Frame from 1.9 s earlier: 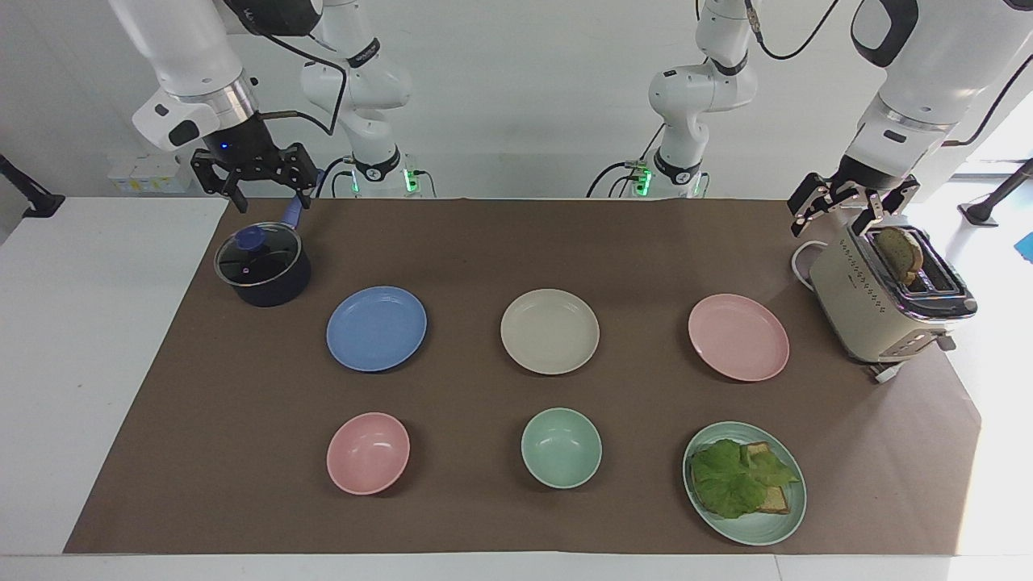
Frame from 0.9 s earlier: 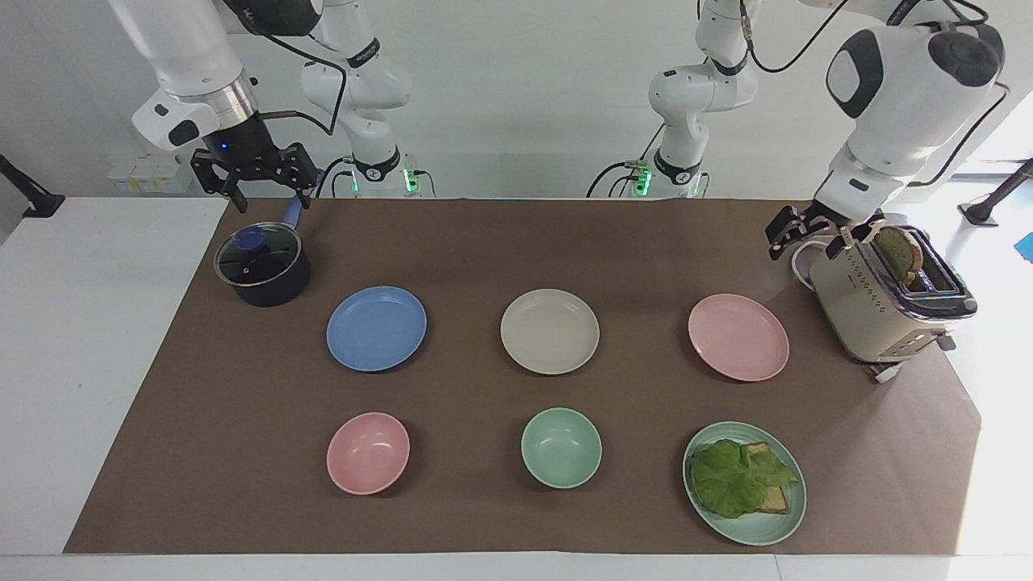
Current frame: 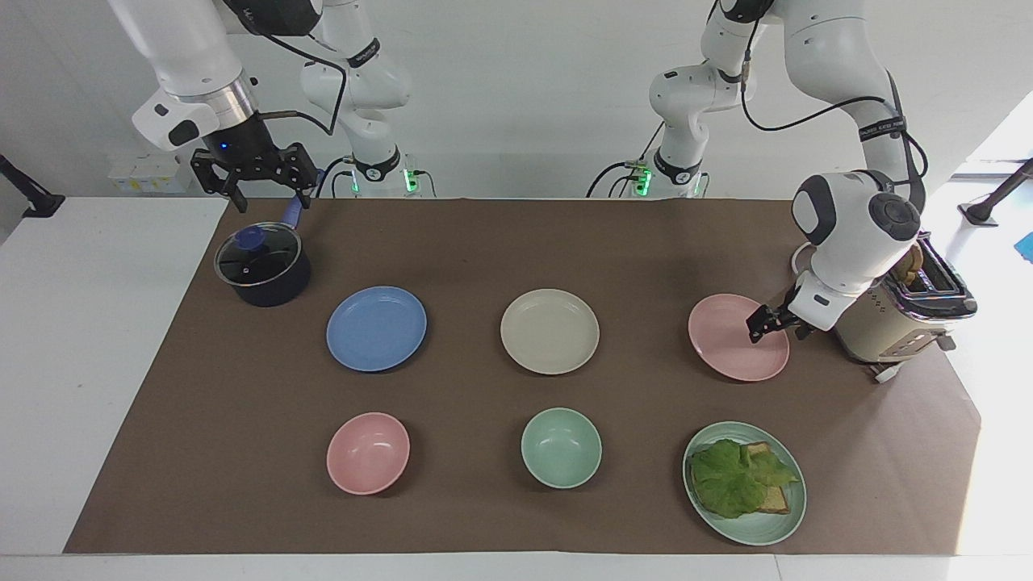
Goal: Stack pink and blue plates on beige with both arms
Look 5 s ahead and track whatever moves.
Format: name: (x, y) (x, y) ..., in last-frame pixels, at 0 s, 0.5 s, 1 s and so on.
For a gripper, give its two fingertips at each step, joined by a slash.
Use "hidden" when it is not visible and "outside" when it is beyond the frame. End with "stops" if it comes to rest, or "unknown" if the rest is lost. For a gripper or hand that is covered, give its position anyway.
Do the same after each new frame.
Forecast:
pink plate: (738, 337) (738, 337) (738, 337) (738, 337) (731, 324) (689, 311) (613, 312) (559, 328) (550, 331) stops
robot's left gripper: (756, 337)/(799, 334) (766, 348)/(806, 342) (759, 339)/(798, 333) (774, 335)/(781, 334) (781, 314)/(783, 314) (704, 296)/(706, 295) (625, 306)/(627, 306) (605, 315)/(614, 314) (642, 326)/(682, 319) (770, 296)/(823, 295) (806, 259)/(865, 260)

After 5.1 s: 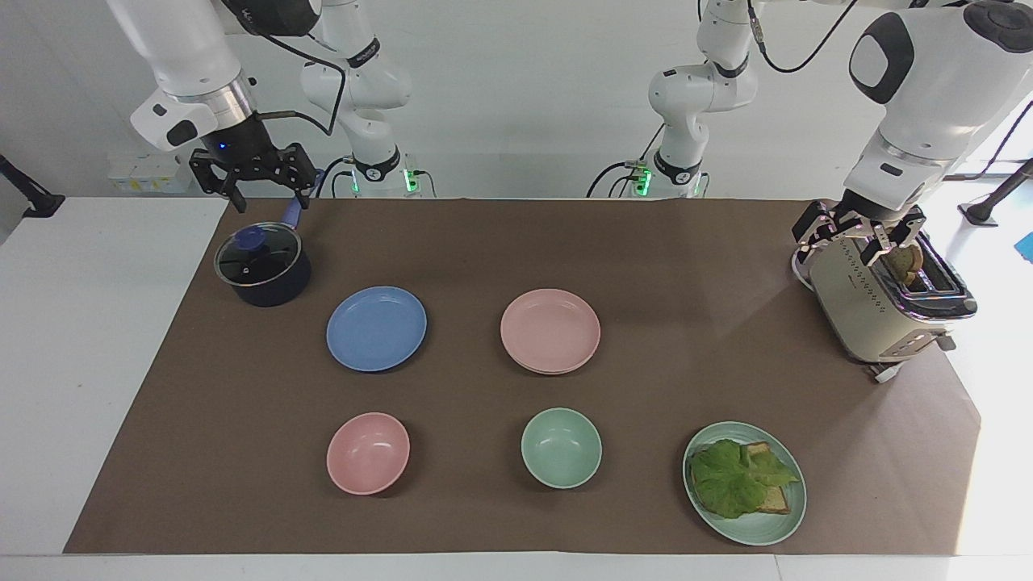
blue plate: (376, 328) (376, 328) (376, 328) (376, 328) (382, 328) (387, 330) (393, 326) (461, 314) (524, 316) (545, 320) (550, 329)
robot's right gripper: (244, 208)/(303, 205) (242, 222)/(301, 219) (277, 293)/(329, 290) (307, 332)/(351, 328) (330, 334)/(343, 332) (337, 334)/(339, 333) (343, 326)/(345, 325) (423, 314)/(425, 314) (486, 312)/(488, 312) (496, 324)/(498, 324) (482, 325)/(510, 322)

